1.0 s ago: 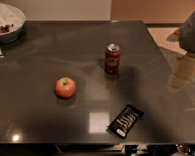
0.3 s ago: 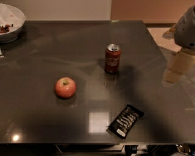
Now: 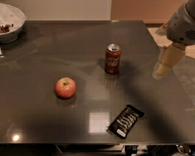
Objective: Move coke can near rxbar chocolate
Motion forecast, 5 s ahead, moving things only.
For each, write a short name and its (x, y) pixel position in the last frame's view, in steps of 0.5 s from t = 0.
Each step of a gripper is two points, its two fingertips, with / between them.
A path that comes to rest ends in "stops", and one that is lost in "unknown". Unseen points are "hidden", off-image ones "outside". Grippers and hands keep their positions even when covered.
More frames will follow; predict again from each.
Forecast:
red cola can: (113, 58) (113, 58) (113, 58) (113, 58) (113, 58) (113, 58) (113, 58) (113, 58) (114, 59) (120, 62) (124, 66)
robot gripper: (156, 77)/(156, 32) (142, 69)/(145, 29) (130, 64)/(135, 28) (122, 63)/(127, 31) (117, 63)/(122, 34) (114, 63)/(119, 37) (111, 64)/(115, 40) (111, 61)/(114, 45) (111, 60)/(114, 47) (118, 64)/(121, 48) (123, 69)/(125, 51)

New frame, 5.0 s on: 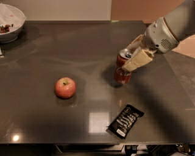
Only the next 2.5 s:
red cola can: (124, 66) (124, 75) (123, 81) (122, 85) stops
robot gripper: (123, 69)/(125, 51) (124, 77)/(124, 59) (123, 83)/(123, 65) (122, 88)/(122, 69) (122, 89)/(121, 70) (128, 100)/(124, 61)

